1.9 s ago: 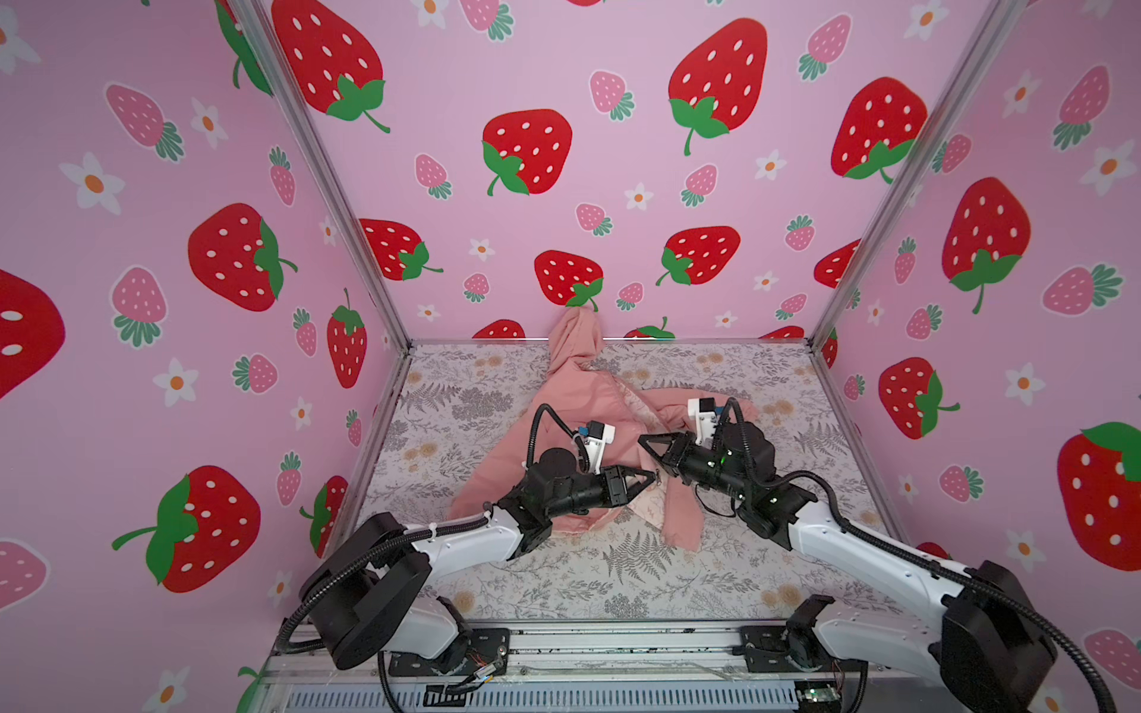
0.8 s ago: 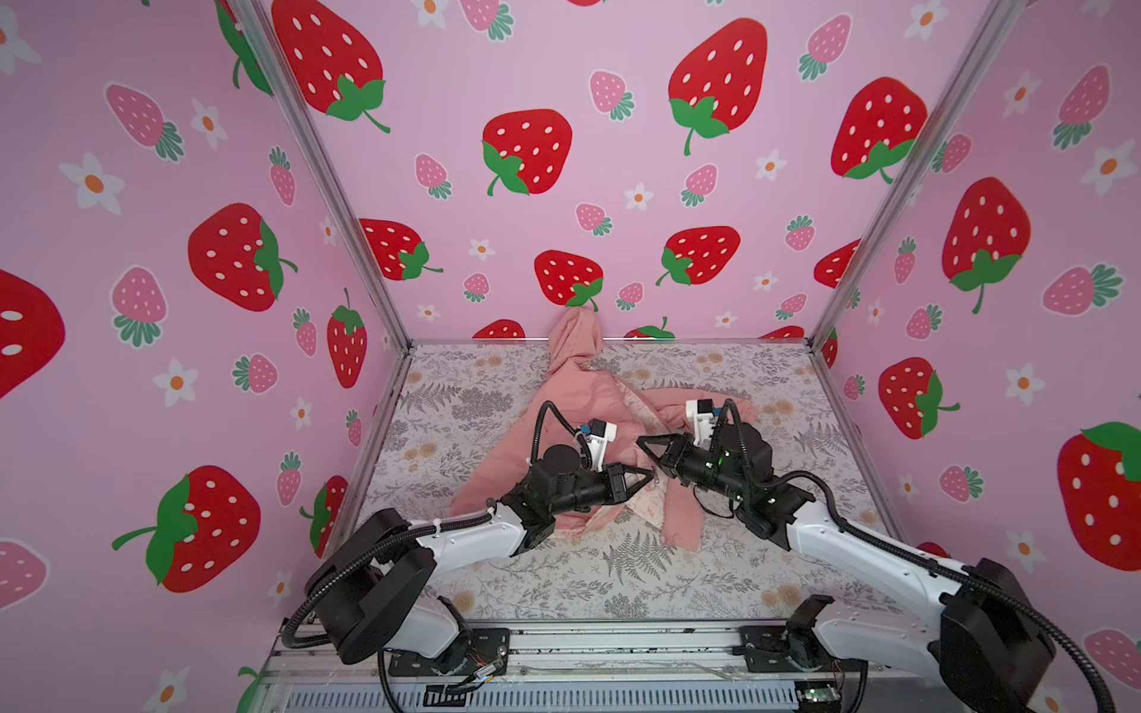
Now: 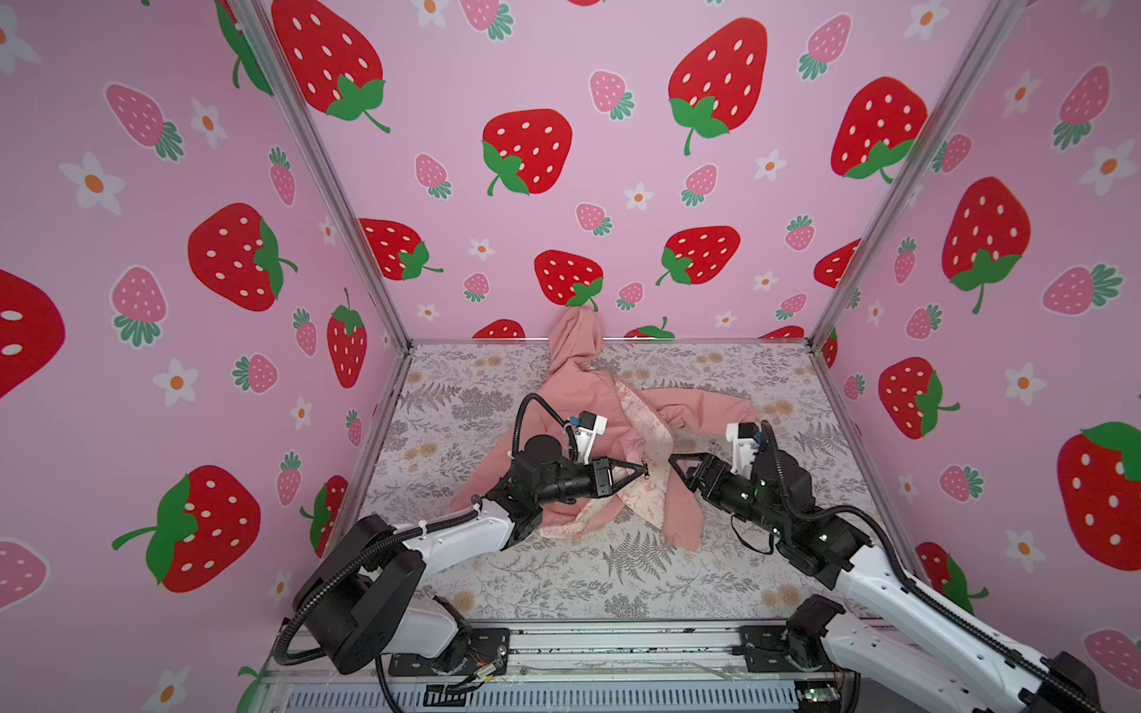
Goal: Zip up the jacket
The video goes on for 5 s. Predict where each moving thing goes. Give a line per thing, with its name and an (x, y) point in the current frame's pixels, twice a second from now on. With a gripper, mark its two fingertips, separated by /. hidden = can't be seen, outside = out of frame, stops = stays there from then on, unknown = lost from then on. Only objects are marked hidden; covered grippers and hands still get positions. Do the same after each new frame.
robot's left gripper: (641, 470)/(641, 470) (614, 491)/(615, 491) (612, 489)/(613, 489) (612, 491)/(612, 491) (609, 500)/(609, 500) (607, 512)/(607, 512) stops
robot's right gripper: (672, 459)/(688, 473) (668, 551)/(685, 566) (667, 539)/(677, 551) (677, 533)/(684, 542) (675, 520)/(675, 520) (631, 459)/(631, 459) (596, 517)/(596, 517) (601, 527)/(603, 528) (608, 530)/(616, 535) stops

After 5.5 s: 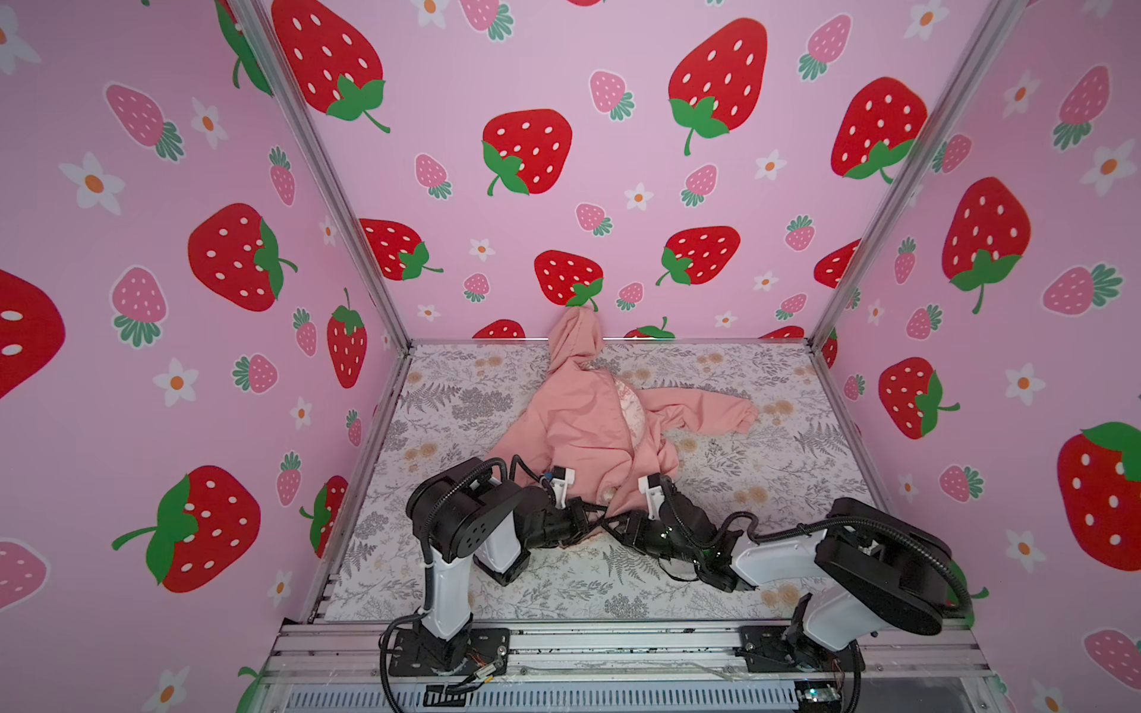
robot's left gripper: (610, 513)/(610, 513) (610, 513)/(610, 513) (610, 513)/(610, 513) (610, 513)/(610, 513) (610, 513)/(611, 513) (634, 439)/(634, 439) (637, 406)/(637, 406) (639, 394)/(640, 394) (641, 405)/(642, 406) (638, 420)/(638, 420) (639, 423)/(639, 423)
robot's right gripper: (604, 523)/(608, 527) (606, 524)/(607, 524) (604, 523)/(606, 525) (603, 525)/(604, 526) (607, 517)/(607, 517) (659, 437)/(659, 437) (703, 417)/(703, 417) (692, 402)/(692, 402) (672, 394)/(672, 394) (666, 393)/(666, 393) (655, 398)/(655, 398)

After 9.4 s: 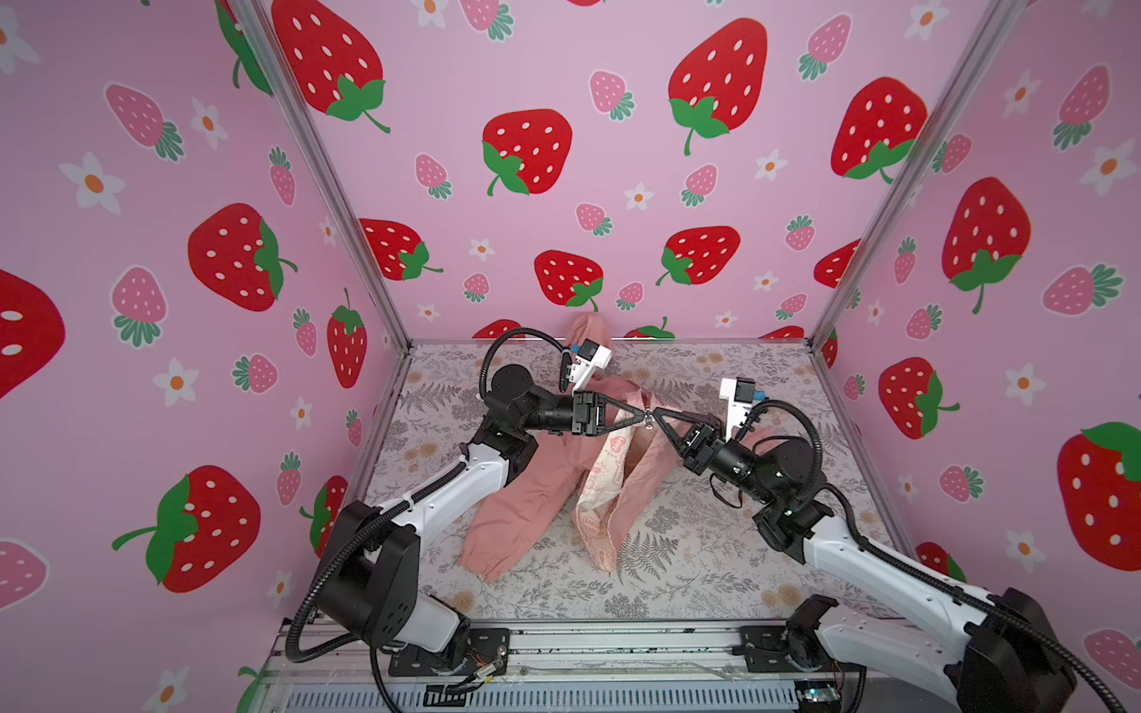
robot's right gripper: (654, 413)/(654, 413) (654, 413)/(654, 413) (654, 412)/(654, 412) (652, 413)/(652, 413) (640, 406)/(640, 406) (636, 411)/(637, 411) (631, 413)/(631, 413) (627, 413)/(628, 413) stops

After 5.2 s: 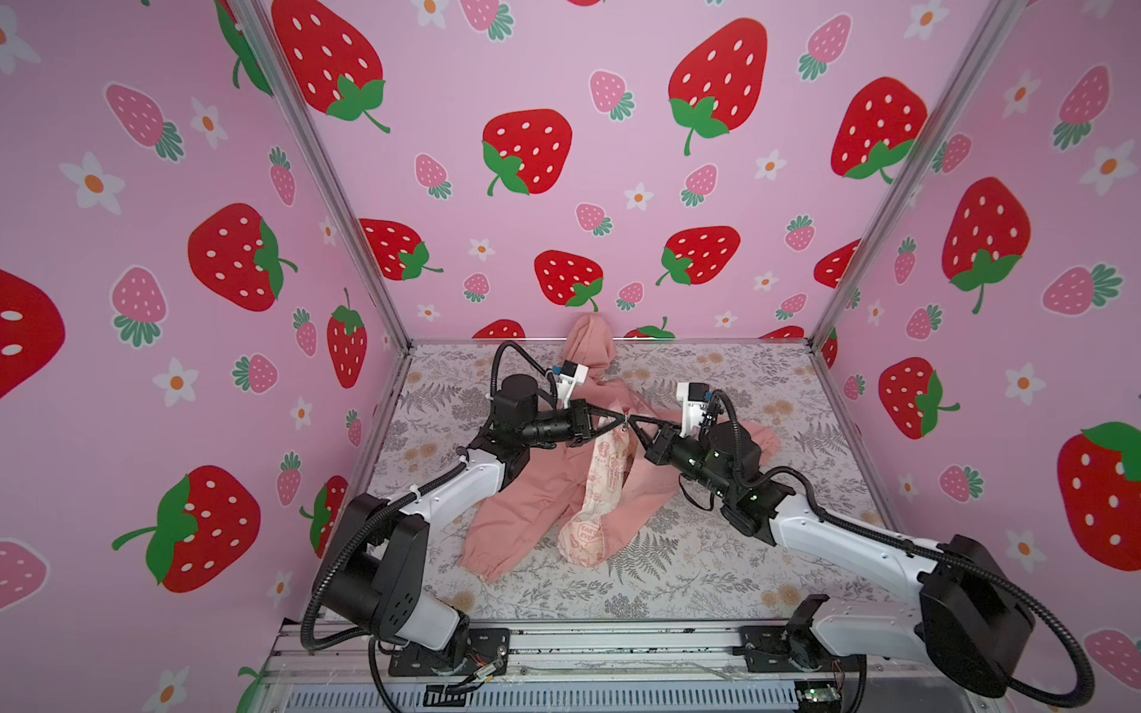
robot's left gripper: (621, 417)/(621, 417) (627, 416)/(627, 416) (631, 415)/(631, 415) (636, 409)/(636, 409) (638, 403)/(638, 402) (639, 393)/(639, 393) (640, 383)/(640, 383) (639, 387)/(639, 387) (634, 394)/(634, 394) (629, 398)/(629, 398) (623, 399)/(623, 399)
robot's right gripper: (628, 422)/(628, 422) (634, 419)/(634, 419) (638, 419)/(638, 419) (643, 415)/(644, 415) (647, 410)/(647, 410) (648, 405)/(648, 405) (647, 396)/(647, 396) (644, 399)/(644, 399) (639, 406)/(639, 406) (633, 410)/(633, 410) (627, 410)/(627, 410)

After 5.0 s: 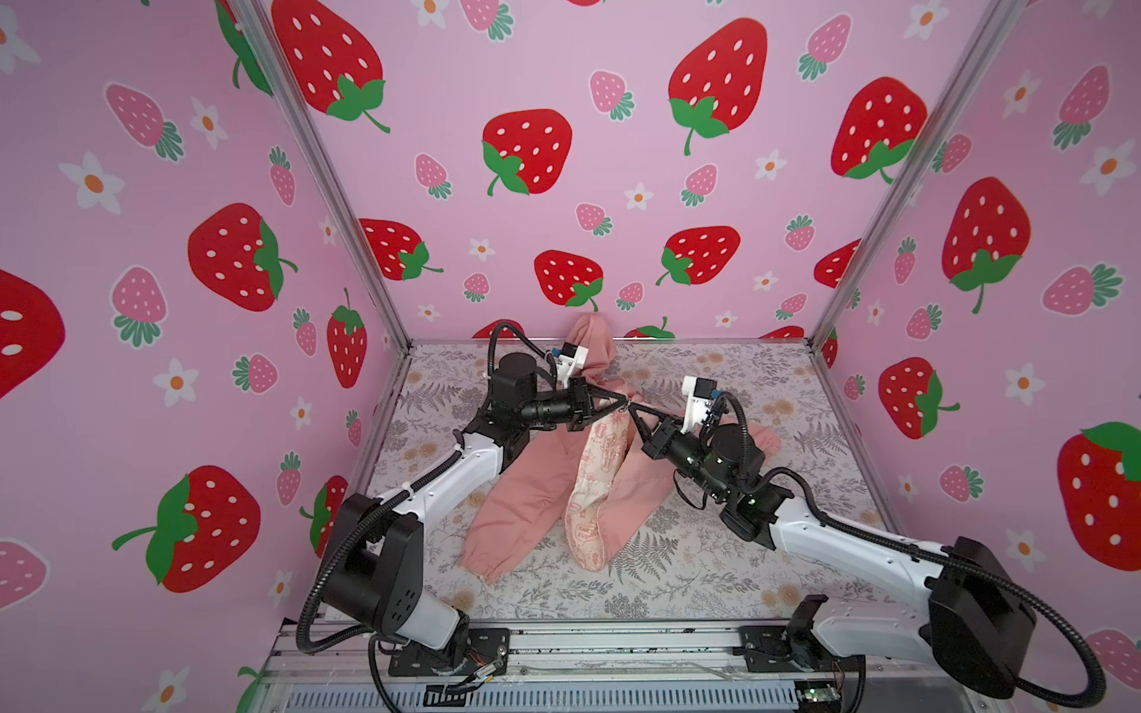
robot's left gripper: (623, 399)/(623, 399) (622, 404)/(622, 403) (622, 402)/(622, 401) (622, 401)/(622, 400) (627, 401)/(628, 401) (630, 398)/(630, 397) (630, 391)/(630, 391) (626, 386)/(627, 386) (627, 376)/(627, 375) (620, 373)/(620, 372) (613, 363)/(613, 363)
robot's right gripper: (627, 410)/(627, 410) (625, 414)/(626, 414) (626, 413)/(626, 413) (625, 412)/(625, 412) (631, 412)/(631, 412) (633, 409)/(633, 409) (636, 404)/(636, 404) (632, 402)/(632, 402) (630, 396)/(630, 396) (626, 394)/(627, 394) (620, 385)/(620, 385)

